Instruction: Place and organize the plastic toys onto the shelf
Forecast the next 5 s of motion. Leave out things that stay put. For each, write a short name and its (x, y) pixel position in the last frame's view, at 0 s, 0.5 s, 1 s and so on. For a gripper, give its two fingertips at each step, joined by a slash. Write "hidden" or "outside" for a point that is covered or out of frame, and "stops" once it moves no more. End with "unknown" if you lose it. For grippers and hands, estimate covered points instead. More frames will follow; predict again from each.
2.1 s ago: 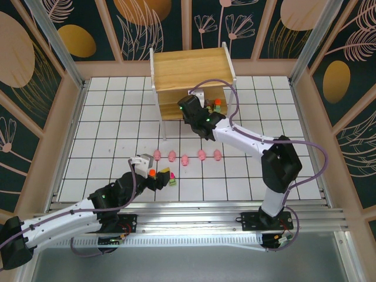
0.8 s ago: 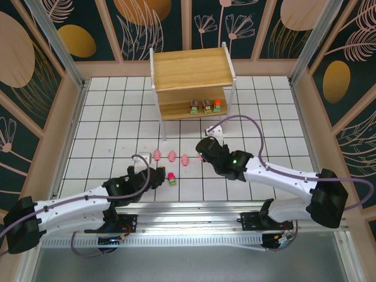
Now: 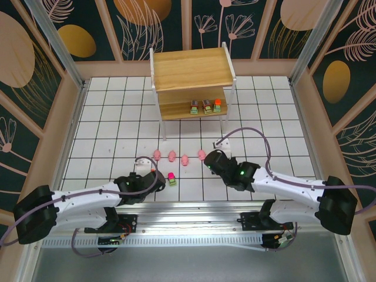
robot's left gripper: (140, 174)/(156, 175) (143, 176)/(157, 177) (146, 177)/(158, 177) (147, 177)/(157, 177) (148, 177)/(155, 178) (152, 174)/(157, 174) (163, 156)/(168, 156) (174, 137)/(180, 137) (174, 121)/(179, 121) (178, 113)/(183, 113) (179, 113)/(184, 113)
robot's right gripper: (214, 157)/(222, 156) (218, 160)/(225, 159) (218, 160)/(225, 159) (219, 160)/(224, 159) (220, 160)/(224, 159) (220, 159)/(224, 158) (223, 152)/(227, 152) stops

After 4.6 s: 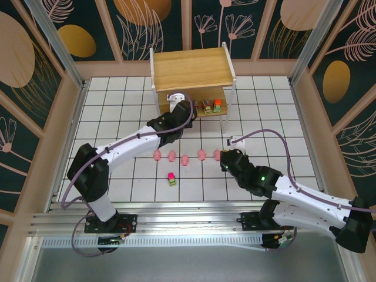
robot's left gripper: (178, 112)/(183, 112) (180, 113)/(184, 113) (179, 113)/(186, 112) (178, 112)/(188, 112) (177, 111)/(188, 110) (176, 123)/(187, 124) (155, 143)/(170, 144) (142, 155)/(161, 155) (133, 158)/(155, 158) stops
robot's right gripper: (224, 151)/(229, 151) (224, 151)/(229, 151) (224, 152)/(229, 151) (224, 152)/(229, 151) (223, 152)/(228, 152) (220, 154)/(226, 153) (205, 165)/(215, 162) (185, 172)/(195, 169) (174, 176)/(184, 173) (165, 178)/(175, 175) (167, 180)/(175, 178)

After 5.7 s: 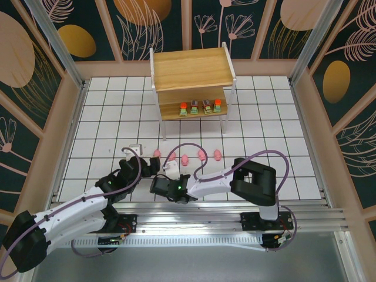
robot's right gripper: (169, 181)/(177, 179) (170, 181)/(178, 179) (171, 181)/(178, 179) (174, 179)/(179, 178) (178, 161)/(184, 160) (181, 140)/(186, 139) (176, 118)/(181, 118) (169, 111)/(174, 111) stops

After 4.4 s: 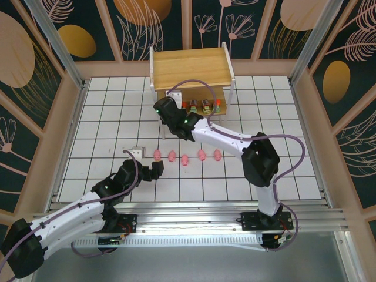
robot's left gripper: (140, 160)/(160, 161) (140, 160)/(160, 161) (140, 160)/(160, 161) (140, 160)/(160, 161) (140, 159)/(159, 161) (140, 159)/(159, 161) (140, 159)/(159, 161) (138, 159)/(158, 160) (140, 159)/(160, 161) (148, 150)/(168, 155) (152, 151)/(171, 157)
robot's right gripper: (169, 109)/(174, 109) (168, 109)/(174, 109) (168, 109)/(175, 109) (168, 109)/(175, 109) (168, 111)/(176, 110) (167, 112)/(176, 111) (169, 115)/(178, 114) (172, 124)/(182, 122) (193, 140)/(203, 139) (211, 150)/(221, 150) (215, 152)/(224, 152)

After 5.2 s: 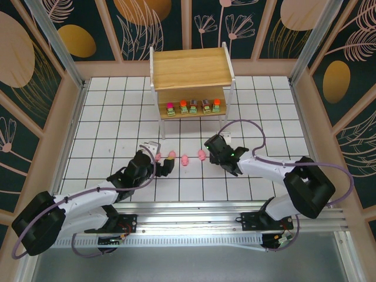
robot's right gripper: (215, 153)/(225, 153) (214, 154)/(224, 154) (214, 155)/(223, 155) (214, 155)/(223, 155) (215, 156)/(222, 156) (216, 152)/(222, 152) (209, 141)/(215, 141) (205, 128)/(211, 127) (204, 104)/(211, 104) (209, 81)/(216, 80) (216, 69)/(223, 69)

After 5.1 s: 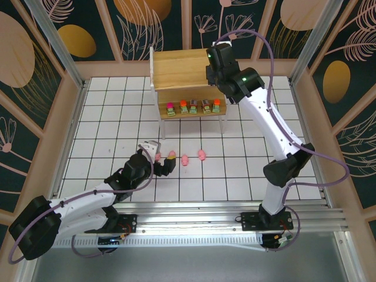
robot's left gripper: (155, 149)/(173, 156) (155, 149)/(173, 156) (155, 149)/(173, 157) (155, 149)/(173, 157) (154, 149)/(172, 156) (147, 147)/(167, 152) (143, 149)/(163, 152) stops
robot's right gripper: (216, 70)/(223, 70) (217, 74)/(223, 73) (217, 74)/(225, 73) (215, 71)/(225, 70) (217, 67)/(228, 66) (209, 83)/(221, 82) (206, 122)/(216, 120) (200, 141)/(210, 140) (196, 152)/(208, 151) (198, 155)/(209, 154) (198, 155)/(209, 154)

